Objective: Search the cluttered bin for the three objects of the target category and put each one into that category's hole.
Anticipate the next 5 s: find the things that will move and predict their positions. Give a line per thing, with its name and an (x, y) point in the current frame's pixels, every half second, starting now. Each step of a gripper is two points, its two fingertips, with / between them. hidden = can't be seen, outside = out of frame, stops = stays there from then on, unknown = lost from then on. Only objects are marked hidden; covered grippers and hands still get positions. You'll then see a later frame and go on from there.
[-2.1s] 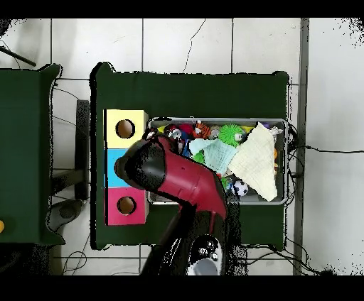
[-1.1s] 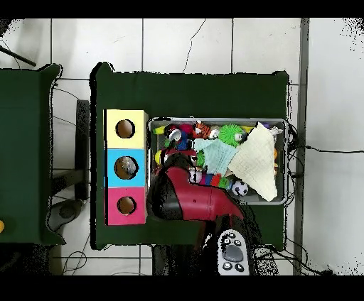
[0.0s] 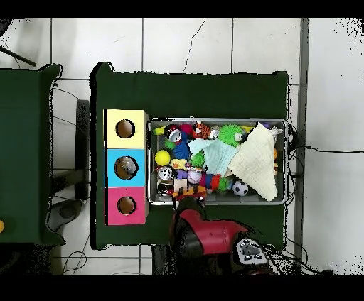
light blue cloth: (215, 156) (215, 156) (215, 156) (215, 156) (215, 156) (215, 156) (215, 155) (215, 153) (216, 150) (218, 147) (219, 146)
green spiky ball: (201, 158) (201, 158) (201, 158) (201, 158) (201, 158) (201, 158) (201, 157) (201, 154) (201, 152) stops
gripper: (185, 187)/(196, 186) (187, 189)/(197, 187) (186, 189)/(197, 186) (185, 186)/(195, 183) (190, 184)/(200, 181) (190, 179)/(201, 177) (195, 169)/(205, 167) (201, 160)/(212, 158) (208, 152)/(219, 151) (218, 145)/(229, 143) (220, 145)/(230, 143)

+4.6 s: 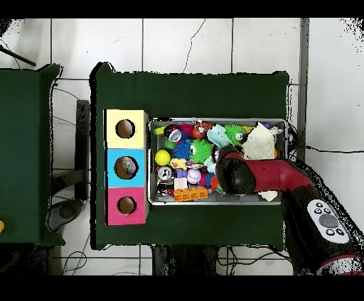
light blue cloth: (219, 147) (219, 146) (217, 146) (218, 147) (213, 148) (202, 160) (203, 165) (207, 166) (207, 167) (208, 167) (214, 170)
green spiky ball: (201, 150) (200, 150) (200, 149) (203, 148) (197, 149) (188, 156) (189, 159) (192, 160) (192, 160) (193, 159) (197, 157)
striped tiger toy: (203, 127) (203, 128) (202, 127) (203, 128) (200, 128) (195, 133) (190, 134) stops
gripper: (219, 145)/(230, 143) (218, 145)/(229, 143) (216, 142)/(221, 141) (222, 142)/(222, 142) (210, 147)/(210, 147) (193, 162)/(193, 162) (195, 168)/(195, 168) (198, 169)/(198, 169) (191, 169)/(201, 169) (192, 170)/(203, 171) (212, 185)/(223, 186)

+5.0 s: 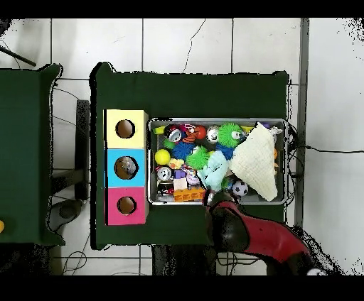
gripper: (212, 185)/(223, 187) (212, 196)/(224, 198) (205, 193)/(218, 195) (214, 202)/(226, 202) (222, 205)/(234, 205) (229, 195)/(240, 194) (233, 180)/(244, 179) (236, 169)/(248, 168) (240, 166)/(251, 164) (239, 165)/(250, 163) (240, 158)/(251, 156)

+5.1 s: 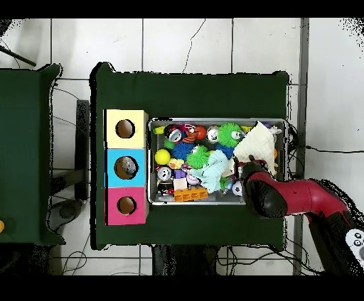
light blue cloth: (212, 171) (212, 171) (212, 171) (212, 171) (208, 172) (200, 174) (198, 178) (198, 178) hidden (195, 177) (193, 177)
cream cloth: (257, 155) (257, 152) (255, 150) (254, 151) (243, 157) (213, 168) (208, 175) (206, 176) (198, 177) (183, 178) (181, 177)
gripper: (239, 157)/(251, 155) (241, 150)/(252, 148) (245, 148)/(245, 148) (245, 147)/(245, 147) (231, 159)/(231, 159) (196, 176)/(196, 176) (200, 187)/(200, 187) (200, 189)/(200, 189) (179, 186)/(179, 186) (158, 182)/(158, 182) (156, 180)/(156, 180)

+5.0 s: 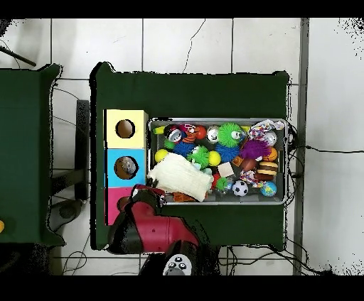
gripper: (156, 180)/(156, 180) (168, 175)/(169, 175) (167, 178)/(178, 181) (165, 181)/(176, 185) (163, 184)/(174, 188) (170, 194)/(182, 200) (194, 198)/(206, 203) (195, 206)/(207, 208) (197, 209)/(208, 210) (220, 201)/(231, 203) (213, 201)/(225, 202)

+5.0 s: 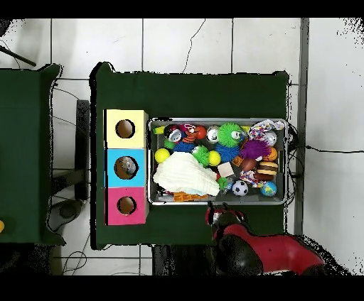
gripper: (214, 201)/(225, 202) (193, 196)/(204, 195) (202, 195)/(213, 195) (208, 195)/(219, 196) (211, 192)/(222, 193) (215, 190)/(225, 191) (217, 187)/(228, 188) (220, 182)/(231, 182) (223, 178)/(233, 178) (223, 175)/(233, 175) (226, 170)/(236, 170)

